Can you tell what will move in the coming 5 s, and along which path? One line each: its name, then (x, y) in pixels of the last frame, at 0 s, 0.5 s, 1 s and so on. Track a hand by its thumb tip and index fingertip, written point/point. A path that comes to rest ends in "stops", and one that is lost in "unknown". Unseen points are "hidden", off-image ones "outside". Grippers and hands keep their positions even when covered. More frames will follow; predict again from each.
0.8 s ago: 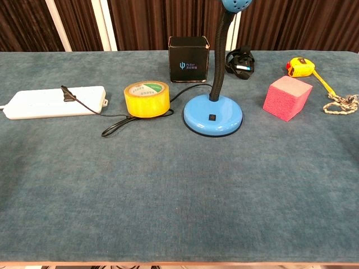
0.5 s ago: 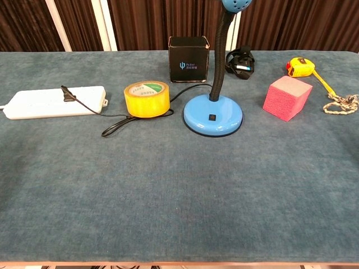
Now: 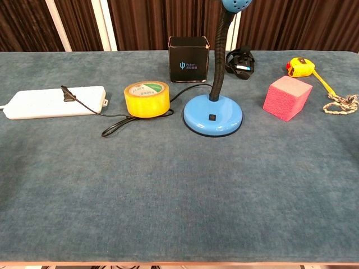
five-fingered robot hand: outside outside (358, 119)/(327, 85) (292, 125)/(264, 94) (248, 135)/(226, 106) (238, 138)/(216, 113) (232, 139)/(211, 117) (231, 143)/(211, 118) (230, 146)/(211, 118) (235, 135)/(217, 108) (272, 113)/(251, 81)

